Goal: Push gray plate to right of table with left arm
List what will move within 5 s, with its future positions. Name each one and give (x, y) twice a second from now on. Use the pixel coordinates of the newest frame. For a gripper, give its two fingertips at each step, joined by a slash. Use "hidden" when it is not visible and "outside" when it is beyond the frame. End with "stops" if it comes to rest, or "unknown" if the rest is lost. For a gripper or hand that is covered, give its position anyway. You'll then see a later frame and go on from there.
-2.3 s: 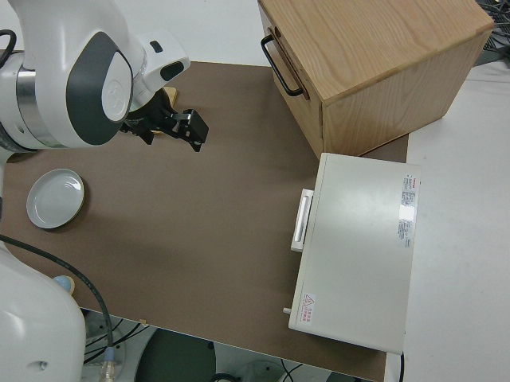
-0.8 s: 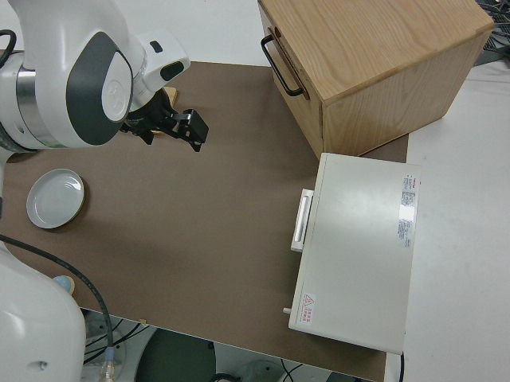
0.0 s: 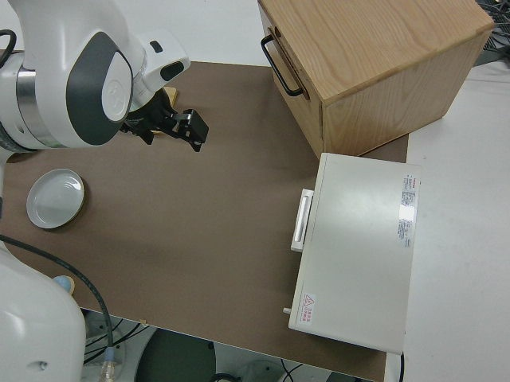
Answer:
gray plate: (56, 198) (56, 198) (56, 198) (56, 198) (55, 199) (53, 203) (65, 209) (77, 215) (90, 219) (104, 222) (118, 224)
robot's left gripper: outside (15, 182)/outside (28, 196)/(6, 198) (36, 202)/(18, 204) (34, 206)/(29, 206) (32, 205)/(31, 205) (36, 207)/(35, 207) (55, 217)/(54, 217) (70, 224)/(69, 224) (87, 231)/(86, 231) (98, 232)/(97, 232)

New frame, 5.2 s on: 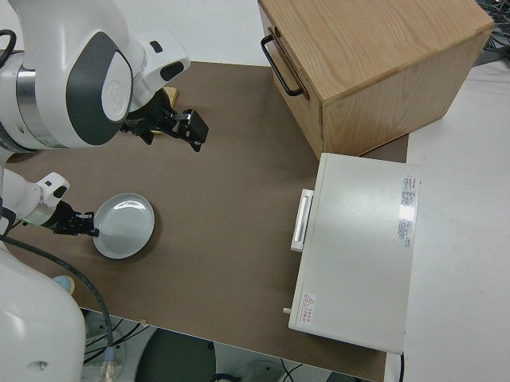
gray plate: (124, 225) (134, 225) (144, 224) (154, 224) (164, 226) stops
robot's left gripper: (101, 232)/(100, 232) (111, 232)/(110, 232) (124, 231)/(123, 231) (131, 232)/(130, 232) (139, 234)/(138, 234) (144, 232)/(135, 235) (148, 223)/(125, 234) (133, 205)/(109, 219) (94, 175)/(69, 186) (47, 160)/(22, 166) outside

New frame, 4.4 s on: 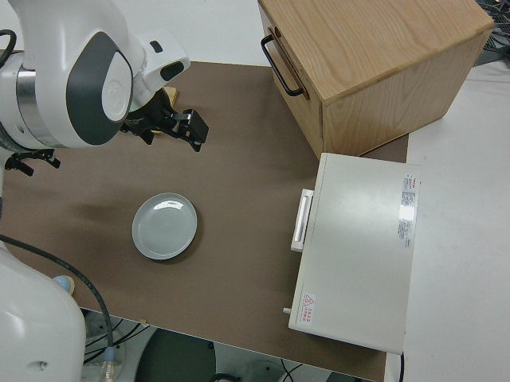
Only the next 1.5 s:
robot's left gripper: (57, 163)/(32, 170) (0, 141)/outside outside outside

